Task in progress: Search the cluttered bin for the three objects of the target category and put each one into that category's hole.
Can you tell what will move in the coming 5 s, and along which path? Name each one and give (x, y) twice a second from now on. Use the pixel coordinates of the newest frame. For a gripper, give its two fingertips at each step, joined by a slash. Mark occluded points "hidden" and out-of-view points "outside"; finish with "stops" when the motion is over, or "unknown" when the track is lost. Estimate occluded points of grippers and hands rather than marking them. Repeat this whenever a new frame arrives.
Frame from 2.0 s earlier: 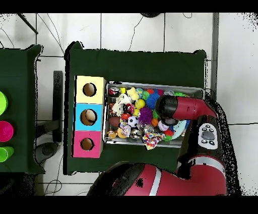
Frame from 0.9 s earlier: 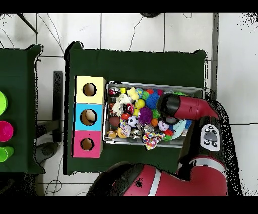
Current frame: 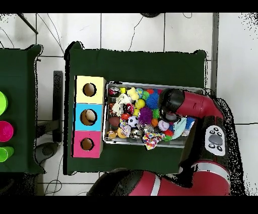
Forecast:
gripper: (172, 116)/(174, 116) (166, 115)/(168, 115) (158, 113)/(160, 114) (155, 114)/(157, 114) (144, 112)/(146, 113) (132, 105)/(134, 106) (120, 98)/(122, 99) (112, 98)/(113, 99) (99, 102)/(100, 103) (92, 107)/(94, 108) (90, 114)/(91, 116)

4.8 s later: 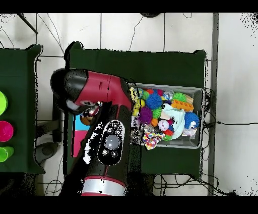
gripper: (91, 111)/(93, 112) (87, 119)/(88, 120) (84, 121)/(85, 122) (84, 116)/(86, 117) (85, 116)/(86, 117) (85, 116)/(86, 117) (85, 115)/(86, 116) (85, 115)/(86, 116) (85, 115)/(87, 116) (87, 113)/(88, 114) (87, 113)/(88, 114)

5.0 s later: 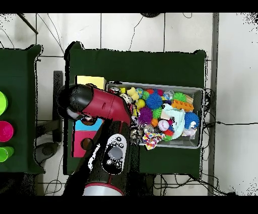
gripper: (87, 113)/(88, 114) (87, 113)/(88, 114) (87, 114)/(89, 115) (88, 115)/(89, 116) (88, 114)/(89, 115) (88, 114)/(89, 115) (87, 113)/(90, 116) (87, 111)/(93, 117) (87, 111)/(93, 117) (102, 110)/(108, 116) (132, 109)/(137, 116)

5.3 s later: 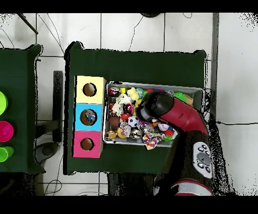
blue spiky ball: hidden (154, 101) (154, 101) (156, 99) (157, 98) (158, 99) stops
gripper: (143, 110)/(148, 117) (157, 113)/(161, 119) (159, 110)/(164, 115) (163, 104)/(168, 109) (166, 102)/(172, 107) (167, 97)/(173, 101) (165, 93)/(172, 97) (165, 93)/(171, 97) (166, 93)/(172, 98) (169, 91)/(176, 95) (172, 88)/(179, 92)

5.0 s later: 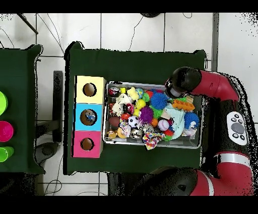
gripper: (172, 88)/(179, 92) (172, 88)/(178, 92) (170, 88)/(177, 92) (170, 88)/(177, 92) (170, 88)/(177, 92) (170, 87)/(176, 91) (169, 87)/(176, 91) (168, 88)/(175, 91) (164, 91)/(171, 94) (160, 92)/(167, 95) (160, 93)/(167, 95)

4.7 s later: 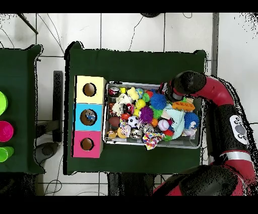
gripper: (160, 93)/(166, 95) (160, 92)/(168, 93) (158, 87)/(166, 88) (160, 88)/(168, 89) (165, 91)/(173, 92) (168, 91)/(176, 93) (169, 89)/(176, 91) (169, 93)/(177, 94) (168, 93)/(176, 94) (167, 94)/(175, 95) (165, 94)/(172, 96)

